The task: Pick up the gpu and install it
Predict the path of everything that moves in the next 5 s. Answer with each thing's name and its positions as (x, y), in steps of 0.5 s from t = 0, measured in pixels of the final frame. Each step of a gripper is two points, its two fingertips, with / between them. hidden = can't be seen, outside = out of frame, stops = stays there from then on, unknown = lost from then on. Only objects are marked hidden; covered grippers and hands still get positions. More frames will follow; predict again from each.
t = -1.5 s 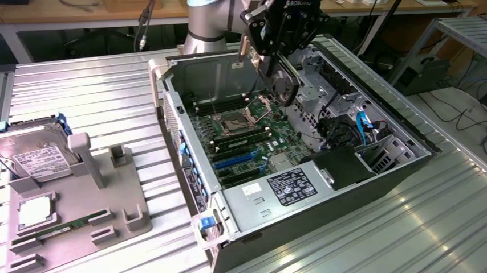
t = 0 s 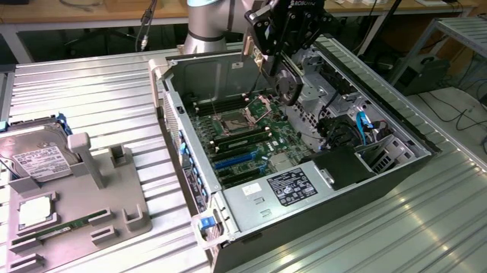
graphics card with black fan: (276, 71) (275, 70) (273, 69) (272, 68) (270, 67) (269, 66) (268, 65) stops

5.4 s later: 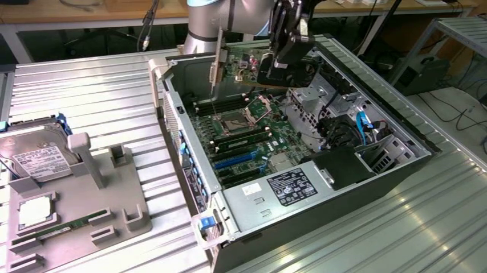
graphics card with black fan: (263, 67) (262, 68) (262, 69) (261, 71) (261, 73) (261, 75) (260, 76) (259, 78) (259, 79) (258, 81) (254, 83)
gripper: (271, 69)/(274, 76) (271, 69)/(274, 76) (270, 69)/(274, 76) (271, 70)/(275, 77) (269, 71)/(274, 78) (267, 72)/(271, 79) (267, 75)/(272, 82) (266, 78)/(271, 84) stops

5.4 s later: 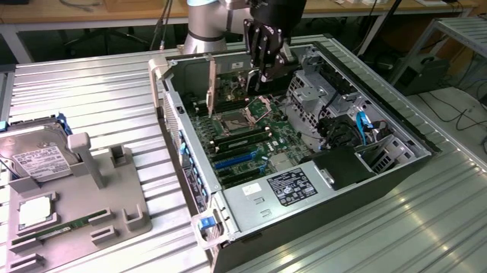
graphics card with black fan: (250, 85) (248, 87) (246, 90) (245, 92) (244, 95) (243, 99) (242, 104) (243, 108) (244, 111) (244, 115) (243, 119)
gripper: (256, 81)/(261, 88) (255, 85)/(259, 91) (251, 87)/(255, 93) (250, 89)/(254, 96) (251, 92)/(255, 99) (248, 96)/(252, 102) (249, 101)/(253, 108) (249, 104)/(253, 111) (251, 107)/(255, 114) (250, 111)/(254, 118) (249, 115)/(253, 122)

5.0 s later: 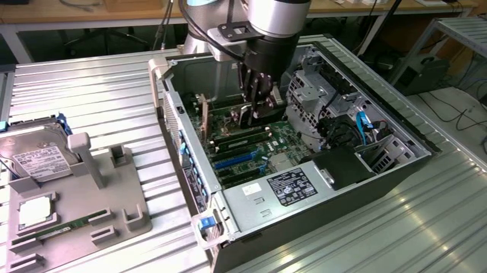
graphics card with black fan: (243, 119) (242, 123) (241, 126) (241, 130) (240, 133) (239, 135) (238, 137) (237, 139) (236, 141) stops
gripper: (249, 115)/(253, 122) (248, 119)/(252, 126) (247, 122)/(251, 129) (246, 127)/(249, 134) (246, 130)/(250, 137) (245, 133)/(249, 140) (244, 135)/(248, 142) (243, 137)/(247, 144) (242, 139)/(245, 145) stops

